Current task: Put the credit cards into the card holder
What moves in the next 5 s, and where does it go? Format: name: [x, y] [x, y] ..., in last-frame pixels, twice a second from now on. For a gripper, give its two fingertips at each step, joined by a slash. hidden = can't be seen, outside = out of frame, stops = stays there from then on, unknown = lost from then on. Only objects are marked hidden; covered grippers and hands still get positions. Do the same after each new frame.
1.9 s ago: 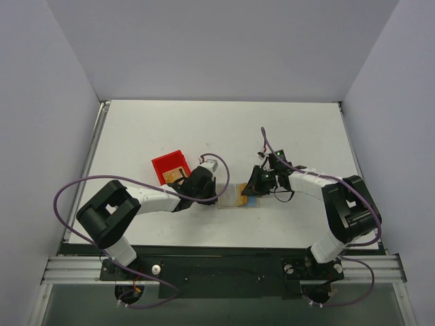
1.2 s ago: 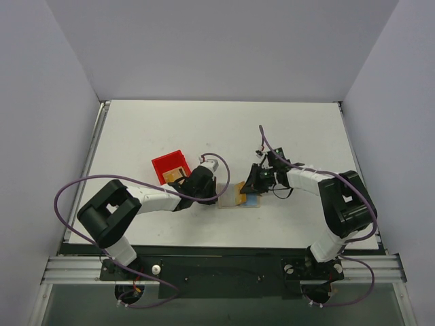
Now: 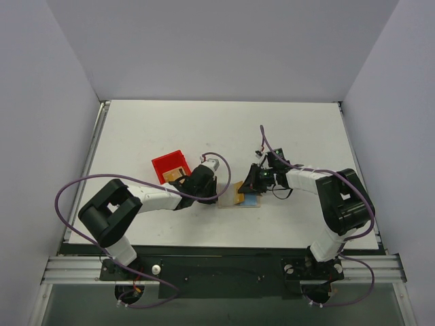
robot's right gripper: [238, 192]/[239, 192] [237, 192]/[238, 192] [237, 193]/[237, 193] [232, 194]/[232, 195] [233, 197]/[236, 198] [236, 198]/[241, 199] [243, 197]/[245, 198] [242, 200]/[243, 200] [239, 200]/[240, 200] stops

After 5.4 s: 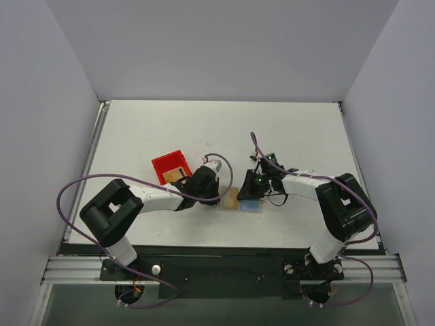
robot's right gripper: [237, 198]/[238, 198] [240, 191]/[240, 191] [244, 189]/[245, 189] [242, 197]/[243, 197] [246, 197]/[247, 197] [245, 198]/[246, 198] [243, 198]/[244, 198] [239, 199]/[240, 199] [239, 198]/[240, 199] [245, 194]/[246, 195] [252, 196]/[253, 196]

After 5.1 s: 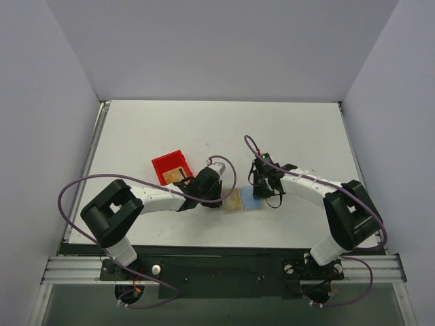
red plastic bin: [175, 177] [175, 177] [175, 177] [175, 176] [175, 175] [175, 174] [176, 171] [175, 168] [176, 165] [178, 166] [182, 171]
gold credit card with markings: [176, 179] [176, 179] [176, 179] [176, 179] [176, 179] [176, 178] [177, 175] [177, 173] [178, 170] [179, 171] [182, 175]
robot's left gripper: [221, 202]/[221, 202] [219, 200]/[219, 200] [200, 172]/[200, 172] [171, 172]/[178, 171] [148, 181]/[164, 175] [148, 182]/[159, 175] [151, 179]/[161, 172] [158, 171]/[163, 166] [160, 166]/[164, 162] [161, 163]/[165, 159] [167, 164]/[168, 163]
robot's right gripper: [255, 196]/[256, 196] [258, 191]/[259, 191] [255, 185]/[257, 185] [245, 189]/[249, 189] [243, 189]/[247, 189] [242, 189]/[247, 189] stops

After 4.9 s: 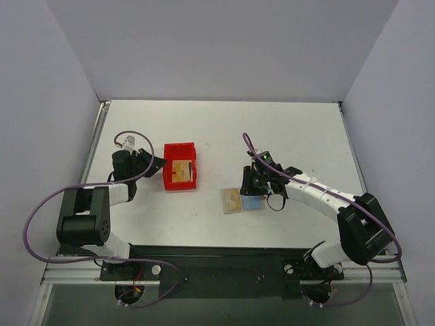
red plastic bin: [180, 166] [186, 182] [180, 187] [177, 189] [178, 190] [178, 191] [179, 192] [179, 194] [180, 194] [181, 194] [184, 195]
gold credit card with markings: [181, 171] [186, 186] [178, 191] [174, 194] [175, 195] [175, 196] [176, 198] [177, 200] [178, 201] [179, 201] [181, 202]
robot's left gripper: [165, 161]/[166, 161] [172, 174]/[173, 174] [165, 178]/[166, 178] [166, 179]/[167, 179] [165, 180]/[166, 180] [167, 181]/[168, 180] [167, 181]/[168, 181] [168, 182]/[169, 182] [171, 184]/[172, 183] stops
robot's right gripper: [241, 193]/[245, 193] [241, 191]/[245, 191] [224, 190]/[228, 189] [197, 187]/[201, 186] [175, 185]/[179, 185] [175, 193]/[180, 193] [176, 193]/[181, 194] [174, 195]/[180, 195] [173, 195]/[179, 196] [176, 195]/[182, 195] [180, 196]/[186, 195]

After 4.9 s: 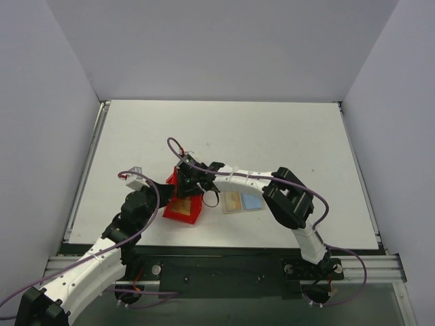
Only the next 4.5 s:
robot's right gripper: [179, 195]/[185, 195] [186, 195]/[190, 194] [190, 193]/[194, 192] [178, 197]/[187, 197] [178, 195]/[187, 194] [178, 195]/[184, 195] [181, 195]/[185, 195] [188, 196]/[192, 195] [191, 194]/[195, 193] [184, 194]/[191, 194]

